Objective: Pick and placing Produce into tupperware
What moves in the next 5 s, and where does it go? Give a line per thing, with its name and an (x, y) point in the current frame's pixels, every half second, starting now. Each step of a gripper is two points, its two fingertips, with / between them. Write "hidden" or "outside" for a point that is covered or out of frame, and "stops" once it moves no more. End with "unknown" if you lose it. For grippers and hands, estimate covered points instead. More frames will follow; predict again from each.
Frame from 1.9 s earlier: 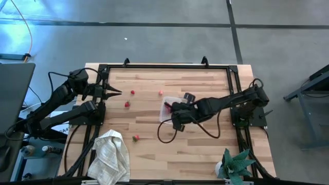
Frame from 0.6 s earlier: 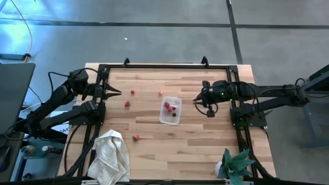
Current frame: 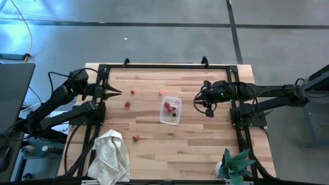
robot's left gripper: (122, 93)/(122, 94) (122, 86)/(122, 87) (112, 69)/(112, 70) (106, 51)/(106, 52) (115, 64)/(116, 65) (127, 81)/(127, 81) (128, 88)/(129, 91) (133, 88)/(131, 93) (133, 90)/(130, 95) stops

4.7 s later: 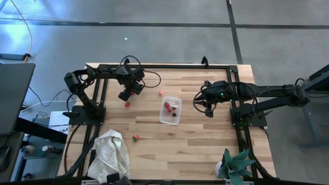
red raspberry: (133, 92) (133, 93) (133, 93) (137, 95) (148, 100) (159, 104) (168, 107) hidden hidden hidden hidden
robot's left gripper: (134, 90)/(131, 94) (134, 91)/(132, 94) (133, 91)/(131, 93) (137, 93)/(136, 95) (153, 78)/(152, 81) (163, 97)/(161, 99) (169, 110)/(168, 112) (168, 112)/(167, 115) (170, 115)/(169, 117) stops

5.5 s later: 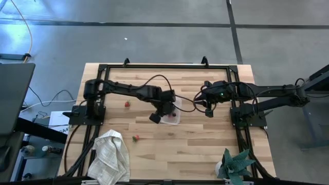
robot's left gripper: (169, 111)/(167, 114) (158, 93)/(156, 97) (143, 85)/(142, 90) (127, 91)/(128, 95) (122, 104)/(123, 107) (122, 105)/(124, 109) (123, 106)/(125, 111) (122, 105)/(124, 111) (126, 105)/(128, 110) (127, 101)/(129, 107) (128, 101)/(130, 107)

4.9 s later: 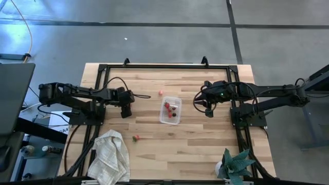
red strawberry: hidden hidden hidden (139, 103) (147, 98) (159, 90) (166, 104) hidden hidden hidden hidden
robot's left gripper: (128, 101)/(130, 107) (128, 101)/(130, 107) (129, 103)/(130, 106) (134, 102)/(135, 106) (147, 97)/(148, 101) (159, 89)/(159, 94) (165, 102)/(163, 106) (166, 112)/(163, 116) (168, 113)/(166, 116) (168, 113)/(166, 116) (168, 110)/(167, 114)

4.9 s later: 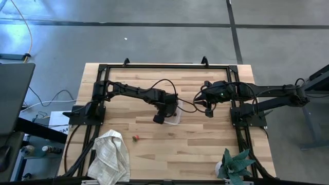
robot's left gripper: (168, 110)/(167, 114) (169, 114)/(167, 117) (168, 115)/(165, 118) (167, 114)/(164, 117) (168, 113)/(165, 116) (167, 112)/(164, 116) (167, 104)/(164, 108) (159, 98)/(156, 103) (150, 101)/(148, 107) (141, 110)/(141, 116) (122, 116)/(125, 121)

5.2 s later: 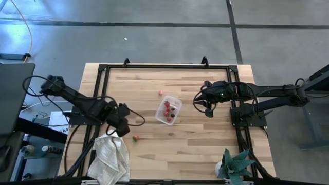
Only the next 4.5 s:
robot's left gripper: (124, 118)/(126, 123) (130, 128)/(133, 132) (135, 134)/(138, 137) (133, 130)/(137, 135) (135, 135)/(139, 139) (133, 136)/(138, 141) (133, 137)/(138, 142) (133, 137)/(137, 141) (137, 137)/(140, 140) (146, 133)/(148, 137)

